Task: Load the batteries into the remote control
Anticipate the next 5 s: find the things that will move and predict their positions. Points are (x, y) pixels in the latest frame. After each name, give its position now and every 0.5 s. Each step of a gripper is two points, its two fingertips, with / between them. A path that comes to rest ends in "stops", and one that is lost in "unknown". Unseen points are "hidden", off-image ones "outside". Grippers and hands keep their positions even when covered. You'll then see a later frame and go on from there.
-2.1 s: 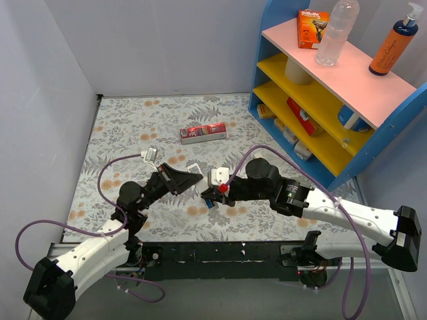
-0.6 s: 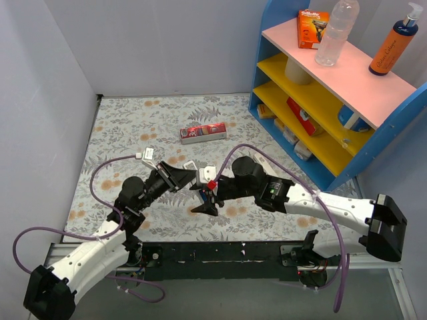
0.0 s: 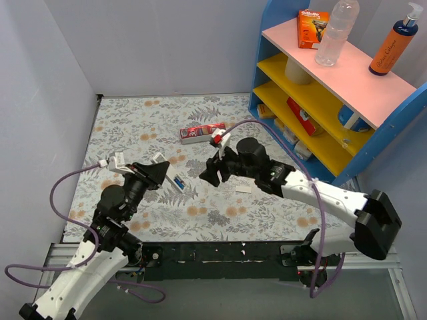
white remote control: (170, 173) (148, 169) (146, 170) (146, 171) (147, 171) (162, 174) (184, 180) (191, 183) stops
blue battery: hidden (179, 179) hidden hidden hidden hidden hidden (213, 179) hidden hidden (228, 201)
robot's left gripper: (164, 162)/(167, 161) (140, 159)/(144, 159) (137, 160)/(141, 159) (137, 160)/(141, 160) (138, 160)/(142, 160) (154, 162)/(157, 161) (180, 169)/(182, 168) (187, 172)/(189, 171) stops
robot's right gripper: (199, 176)/(207, 164) (184, 174)/(191, 170) (178, 183)/(185, 178) (176, 181)/(183, 176) (182, 180)/(184, 179) (205, 187)/(206, 186) (216, 174)/(217, 173) (216, 182)/(217, 181) (233, 200)/(234, 199) (229, 201)/(230, 200) (224, 193)/(231, 188)

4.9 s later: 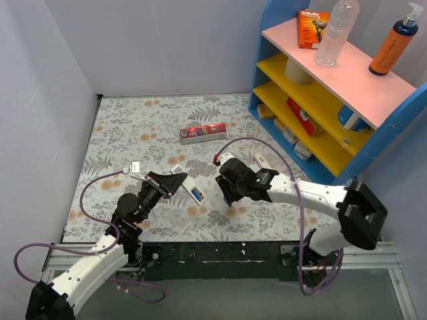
robot's right gripper: (225, 196)/(233, 191) (211, 180)/(216, 177) (198, 190)/(201, 187) (194, 195)/(197, 192) (193, 194)/(195, 192) (194, 192)/(194, 192) (194, 194)/(194, 194) (191, 189)/(191, 188) (208, 188)/(215, 182) (226, 207)/(233, 201) (227, 207)/(232, 203)

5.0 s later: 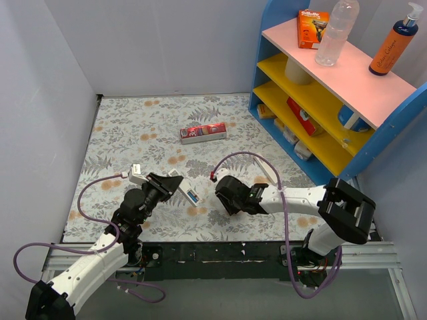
white remote control: (185, 187) (187, 187) (189, 188) (191, 187) (191, 187) (191, 187) (191, 187) (191, 187) (192, 187) (194, 187) (196, 189)
blue battery: hidden hidden (214, 187) (205, 195) (202, 195) (200, 195) (200, 196) (201, 196) (201, 195) (203, 196) (205, 197)
robot's left gripper: (179, 178)/(181, 176) (181, 176)/(182, 175) (185, 178)/(186, 176) (187, 176)/(188, 175) (188, 176)/(189, 175) (188, 177)/(189, 176) (188, 177)/(189, 176) (189, 177)/(190, 175) (189, 177)/(190, 175) (189, 177)/(190, 175) (192, 178)/(193, 177)
robot's right gripper: (227, 207)/(232, 203) (229, 205)/(229, 205) (217, 190)/(217, 190) (209, 198)/(209, 198) (206, 199)/(206, 199) (207, 199)/(207, 199) (207, 201)/(207, 201) (205, 198)/(205, 198) (204, 198)/(206, 197) (199, 197)/(206, 191) (204, 190)/(208, 183)

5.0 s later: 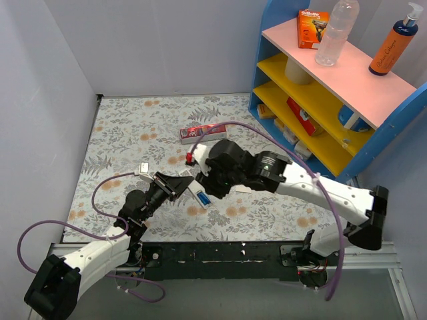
white remote control: (196, 189) (197, 193) (199, 193) (198, 194) (196, 193) (194, 194) (193, 193) (192, 191) (191, 189) (190, 192) (190, 195)
robot's left gripper: (192, 178)/(193, 177) (195, 182)/(196, 180) (197, 182)/(197, 181) (197, 183)/(197, 181) (195, 182)/(196, 181) (193, 183)/(194, 182) (191, 184)/(192, 182) (190, 181)/(192, 180) (187, 178)/(189, 176) (187, 185)/(189, 182) (182, 190)/(190, 176)
robot's right gripper: (206, 192)/(209, 184) (212, 207)/(211, 200) (210, 210)/(209, 206) (209, 210)/(208, 207) (208, 206)/(208, 206) (205, 207)/(205, 207) (197, 198)/(197, 198) (228, 186)/(234, 176) (233, 192)/(241, 180) (225, 188)/(234, 177) (224, 191)/(232, 180)

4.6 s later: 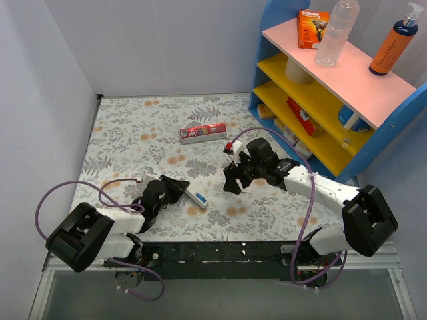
white battery cover: (244, 189) (244, 189) (244, 189) hidden hidden hidden (236, 191) hidden hidden (236, 194) hidden
robot's left gripper: (186, 185)/(188, 182) (181, 192)/(189, 176) (170, 191)/(181, 175) (166, 170)/(185, 162) (163, 166)/(185, 161) (149, 166)/(173, 159) (137, 163)/(161, 155) stops
robot's right gripper: (223, 188)/(232, 177) (225, 192)/(233, 180) (237, 192)/(245, 179) (245, 195)/(249, 186) (246, 195)/(248, 191) (232, 197)/(232, 196) (225, 199)/(231, 192) (233, 197)/(240, 191) (233, 196)/(238, 192) (233, 195)/(236, 192) (208, 193)/(211, 190)

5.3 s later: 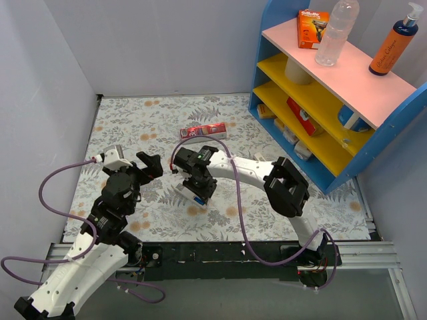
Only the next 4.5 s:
robot's left gripper: (135, 163)/(158, 154) (131, 163)/(154, 154) (131, 163)/(154, 154) (132, 163)/(154, 154) (132, 163)/(155, 154) (132, 163)/(155, 154) (132, 163)/(155, 154) (132, 163)/(155, 154) (142, 165)/(164, 157) (158, 182)/(177, 172)

